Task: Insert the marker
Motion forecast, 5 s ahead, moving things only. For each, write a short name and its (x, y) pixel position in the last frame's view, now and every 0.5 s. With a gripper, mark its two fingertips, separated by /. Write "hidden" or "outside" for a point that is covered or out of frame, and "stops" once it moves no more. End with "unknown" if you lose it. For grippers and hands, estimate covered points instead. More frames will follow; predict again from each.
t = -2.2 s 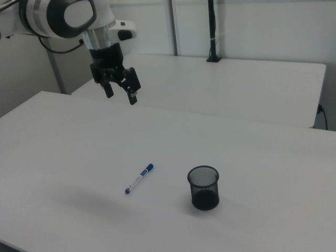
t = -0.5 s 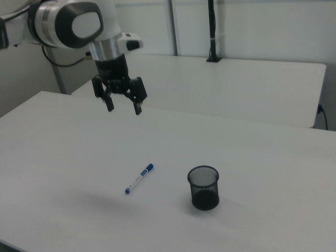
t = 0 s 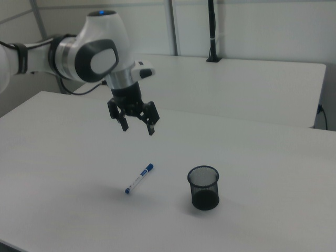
blue and white marker: (139, 178) (139, 178) (139, 178) (139, 178) (139, 178) (146, 164) (157, 139) (170, 127) (188, 138) (205, 149) (208, 155)
gripper: (152, 133)/(128, 130) (158, 152)/(138, 146) (159, 163)/(141, 156) (159, 170)/(144, 164) (154, 169)/(150, 168) (154, 166)/(151, 165) (166, 124)/(163, 123) (186, 105)/(182, 104) (203, 110)/(199, 108) (216, 125)/(210, 124) (216, 135)/(211, 134)

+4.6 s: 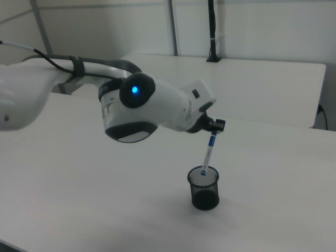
blue and white marker: (209, 152) (208, 156) (207, 159) (207, 164) (206, 172) (205, 182) (205, 185) stops
gripper: (218, 129)/(213, 129) (215, 136)/(210, 135) (215, 140)/(210, 139) (215, 145)/(210, 144) (215, 151)/(210, 150) (221, 155)/(209, 153) (225, 140)/(204, 135) (220, 127)/(196, 121) (222, 124)/(196, 117) (211, 134)/(182, 126) (197, 132)/(168, 119)

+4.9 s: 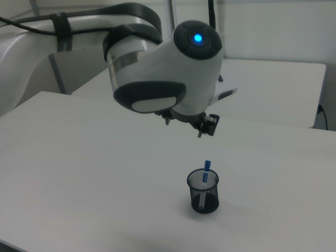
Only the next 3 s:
gripper: (200, 134)/(170, 122) (185, 124)/(157, 108) (162, 106)/(138, 93) (147, 98)/(121, 91) (146, 99)/(122, 95) (146, 99)/(122, 95) (141, 98)/(117, 94)

